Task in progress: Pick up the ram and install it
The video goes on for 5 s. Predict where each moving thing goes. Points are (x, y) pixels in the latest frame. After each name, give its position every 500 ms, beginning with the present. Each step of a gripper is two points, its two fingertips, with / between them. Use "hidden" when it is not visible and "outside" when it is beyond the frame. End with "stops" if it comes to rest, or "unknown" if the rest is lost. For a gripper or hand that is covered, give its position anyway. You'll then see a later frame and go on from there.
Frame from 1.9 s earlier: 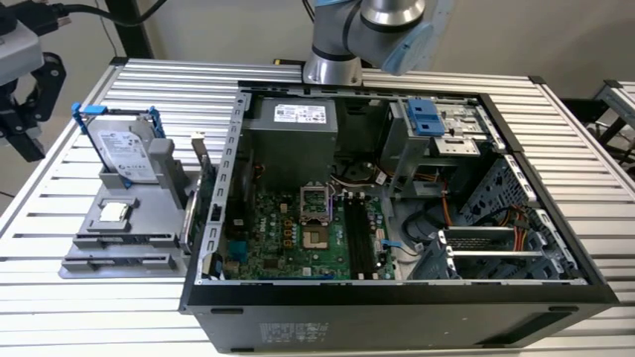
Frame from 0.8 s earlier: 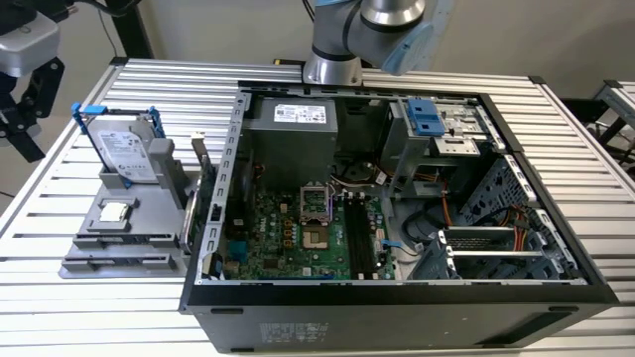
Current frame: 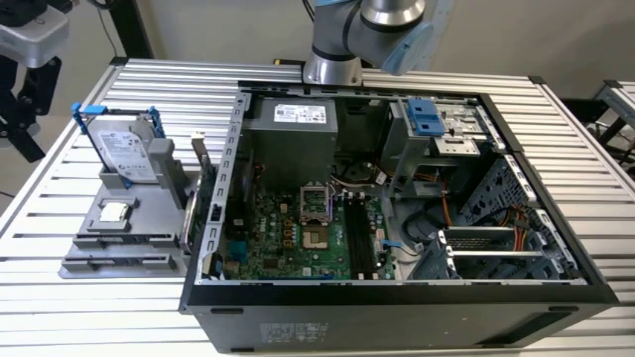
gripper: (35, 154)/(35, 154) (34, 154)/(34, 154) (33, 154)/(33, 154) (33, 155)/(33, 155) (33, 155)/(33, 155) (34, 155)/(34, 155) (36, 155)/(36, 155) (45, 155)/(45, 155) (50, 148)/(50, 148) stops

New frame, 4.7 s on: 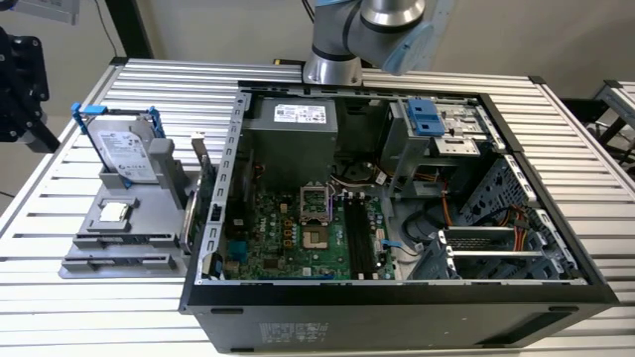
gripper: (49, 146)/(49, 146) (47, 148)/(47, 148) (47, 149)/(47, 149) (58, 111)/(17, 174) (58, 111)/(17, 174) (56, 112)/(16, 175) (57, 117)/(21, 180) (58, 119)/(25, 182) (61, 123)/(29, 186) (65, 130)/(34, 192) (69, 136)/(39, 198)

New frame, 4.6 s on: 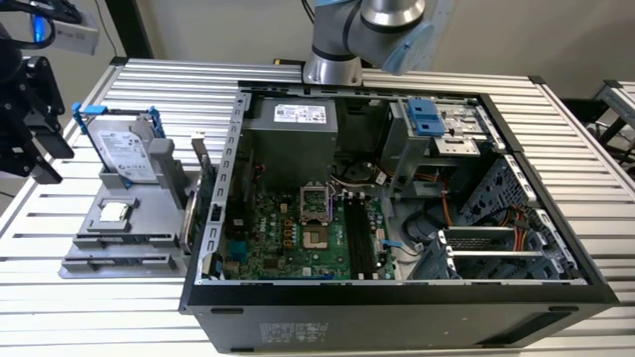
gripper: (66, 131)/(35, 193) (70, 137)/(40, 199) (73, 143)/(44, 204) (77, 148)/(49, 209) (80, 154)/(53, 214) (83, 160)/(57, 220) (86, 165)/(61, 225) (89, 171)/(64, 231) (91, 177)/(66, 237) (93, 184)/(68, 244) (95, 192)/(70, 252)

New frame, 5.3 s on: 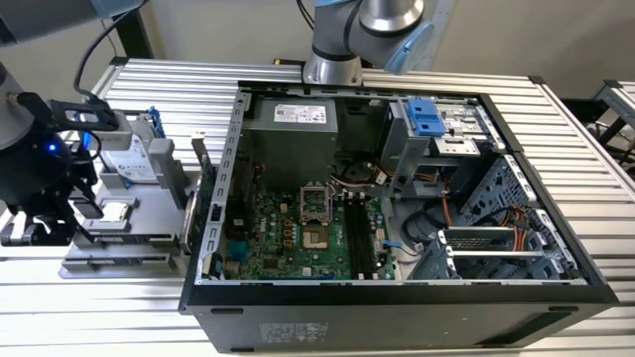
gripper: (96, 195)/(71, 255) (99, 200)/(75, 260) (101, 204)/(78, 263) (104, 208)/(82, 267) (107, 213)/(86, 272) (110, 218)/(89, 277) (112, 222)/(91, 280) (115, 225)/(94, 283) (116, 228)/(95, 286) (116, 229)/(95, 287) (110, 260)/(110, 260)

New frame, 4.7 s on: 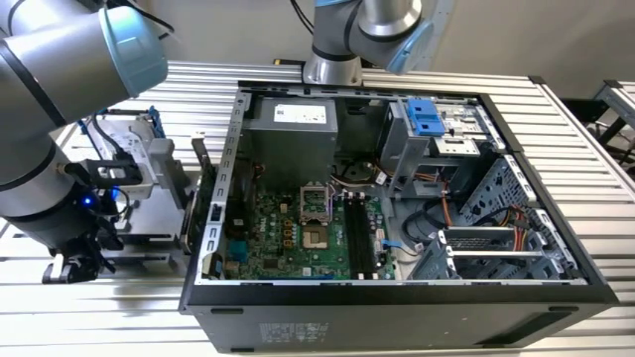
gray RAM stick: (118, 262) (118, 262) (118, 262) (118, 261) (117, 261) (117, 260) (116, 258) (112, 254) (109, 250) (106, 245) (102, 241)
gripper: (116, 229)/(95, 287) (110, 260)/(110, 260) (110, 260)/(110, 260) (110, 260)/(110, 260) (110, 260)/(110, 260) (110, 260)/(110, 260) (108, 258)/(108, 258) (105, 254)/(105, 254) (103, 251)/(103, 251) (100, 247)/(100, 247) (97, 242)/(97, 242)

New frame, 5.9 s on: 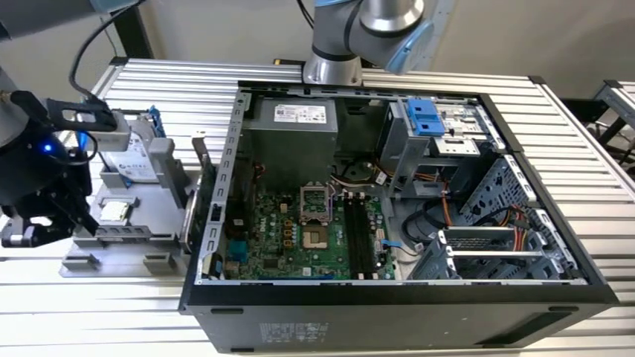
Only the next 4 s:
gray RAM stick: (96, 232) (90, 223) (85, 214) (78, 205) (71, 195) (63, 183) (57, 172) (54, 168) (53, 166)
gripper: (87, 230)/(87, 230) (79, 220)/(79, 220) (72, 213)/(72, 213) (65, 204)/(65, 204) (57, 194)/(57, 194) (46, 181)/(46, 181) (37, 169)/(37, 169) (33, 164)/(33, 164) (36, 164)/(36, 164)

